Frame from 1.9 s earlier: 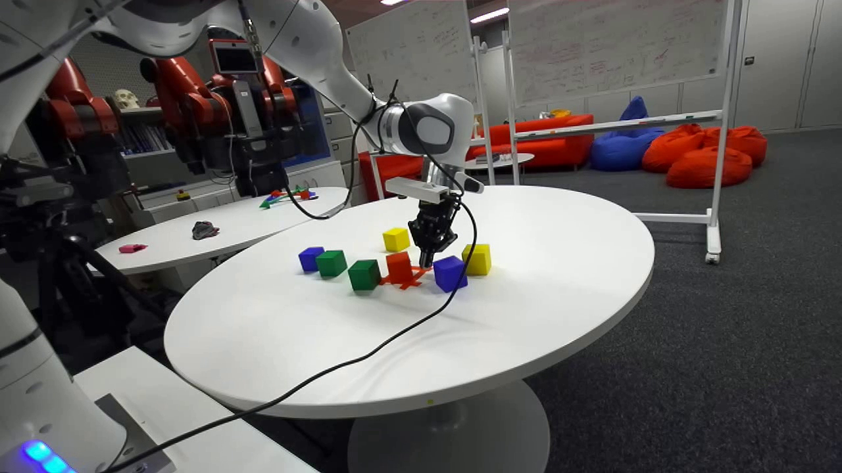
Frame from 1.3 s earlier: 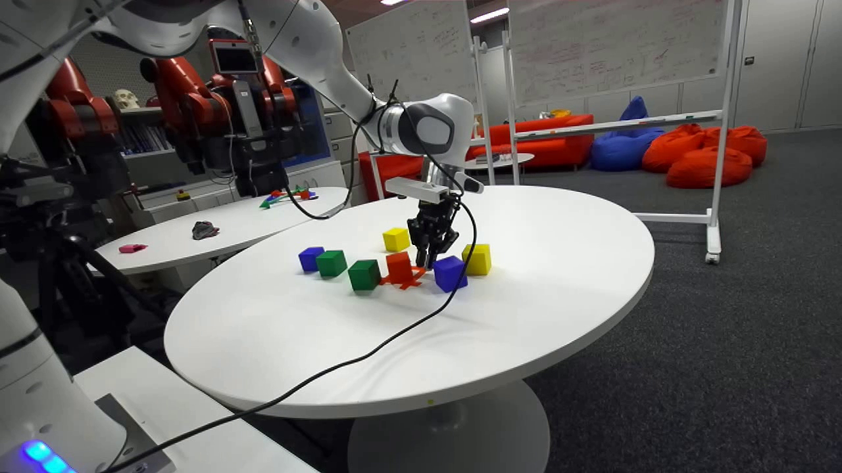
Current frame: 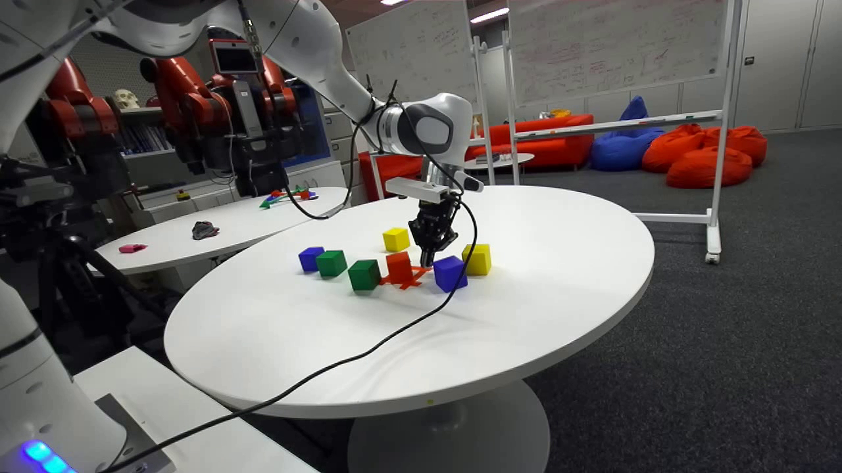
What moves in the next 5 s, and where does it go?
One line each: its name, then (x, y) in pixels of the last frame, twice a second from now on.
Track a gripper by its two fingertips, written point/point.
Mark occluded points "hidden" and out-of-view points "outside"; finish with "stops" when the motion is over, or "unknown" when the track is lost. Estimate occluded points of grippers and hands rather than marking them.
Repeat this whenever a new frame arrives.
gripper: (427, 269)/(427, 269) (427, 269)/(427, 269) (430, 267)/(430, 267) (421, 267)/(421, 267) (410, 275)/(409, 274) (410, 285)/(409, 285) stops

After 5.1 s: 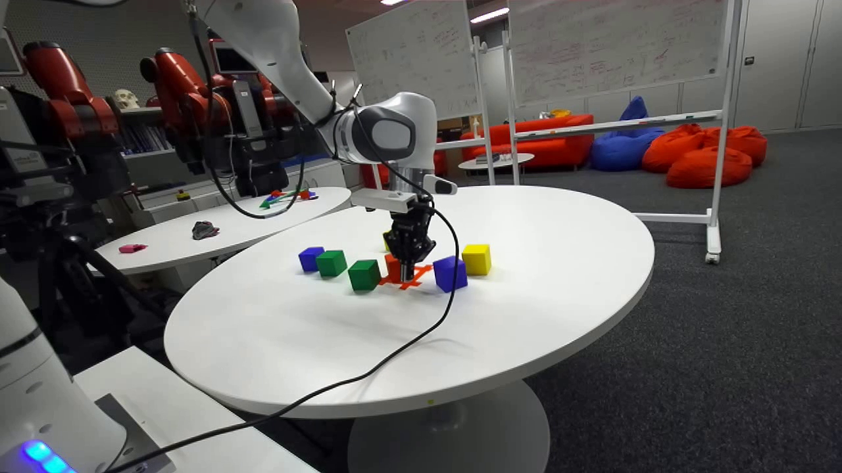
gripper: (408, 282)/(408, 282) (401, 283)/(400, 283) (399, 282)/(399, 282) (399, 282)/(399, 282) (399, 282)/(399, 282) (399, 282)/(399, 282) (390, 279)/(390, 279) (386, 277)/(386, 277) (397, 283)/(397, 283) (408, 288)/(408, 288) (408, 288)/(408, 288)

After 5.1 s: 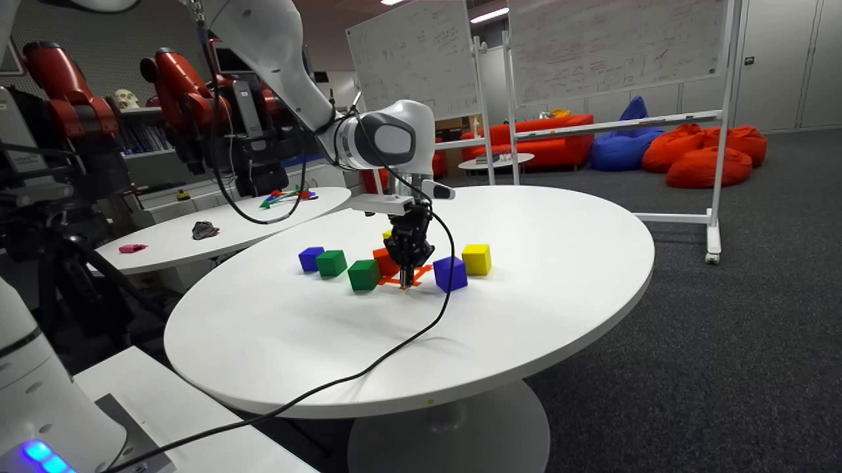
gripper: (408, 288)/(408, 288) (406, 290)/(405, 290) (401, 288)/(401, 288) (397, 288)/(397, 288) (395, 288)/(395, 288) (386, 287)/(386, 287) (395, 290)/(395, 290) (401, 293)/(401, 293) (394, 291)/(394, 291) (385, 289)/(385, 289) (385, 289)/(385, 289)

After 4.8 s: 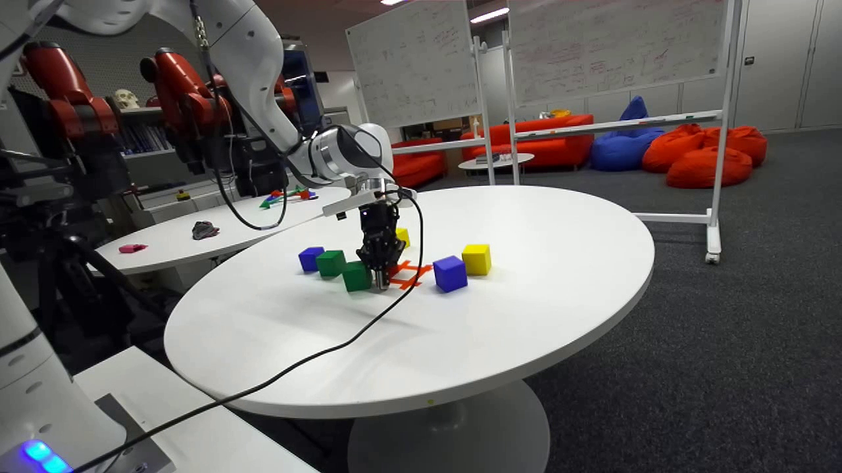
green cube: (357, 276) (349, 277) (333, 279) (322, 281) (321, 281) (315, 282) stops
gripper: (385, 289)/(385, 289) (383, 288)/(383, 288) (362, 287)/(362, 287) (349, 285)/(348, 285) (349, 285)/(348, 285) (341, 279)/(341, 280) (314, 245)/(313, 245) (307, 240)/(307, 241) (307, 241)/(307, 241) (313, 241)/(313, 241) (317, 240)/(316, 240)

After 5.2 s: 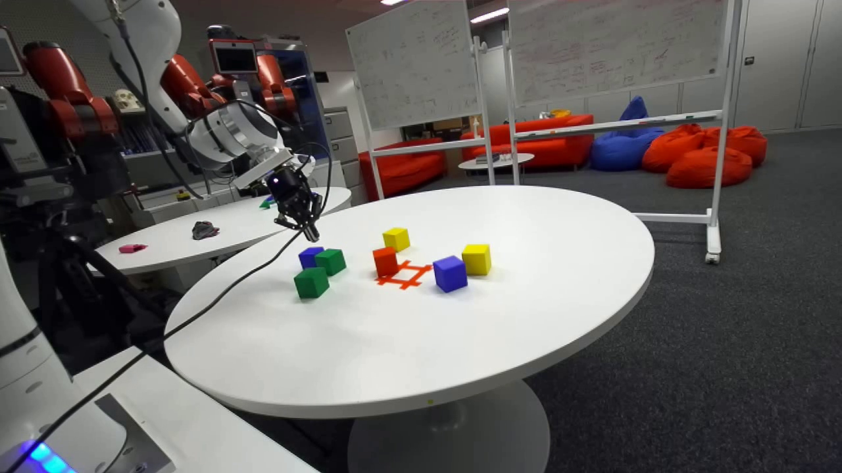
gripper: (317, 240)/(317, 240) (320, 239)/(320, 239) (323, 242)/(323, 242) (329, 242)/(329, 242) (348, 246)/(348, 246) (358, 254)/(357, 254) (356, 253)/(356, 254) (367, 252)/(367, 252) (374, 251)/(374, 251) stops

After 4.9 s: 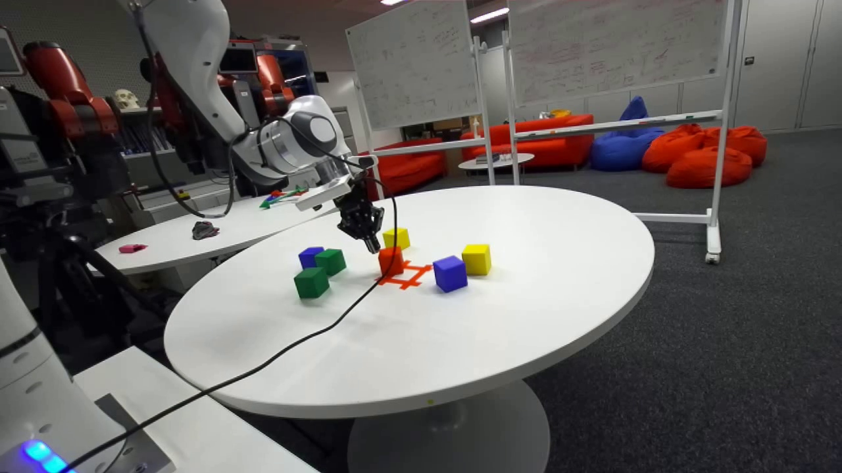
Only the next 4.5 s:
gripper: (377, 251)/(377, 251) (385, 252)/(385, 252) (387, 252)/(386, 252) (387, 253)/(386, 253) (392, 253)/(392, 253) (392, 253)/(392, 253) (392, 253)/(392, 253) (392, 253)/(392, 253) (390, 232)/(390, 232) (387, 227)/(386, 228)

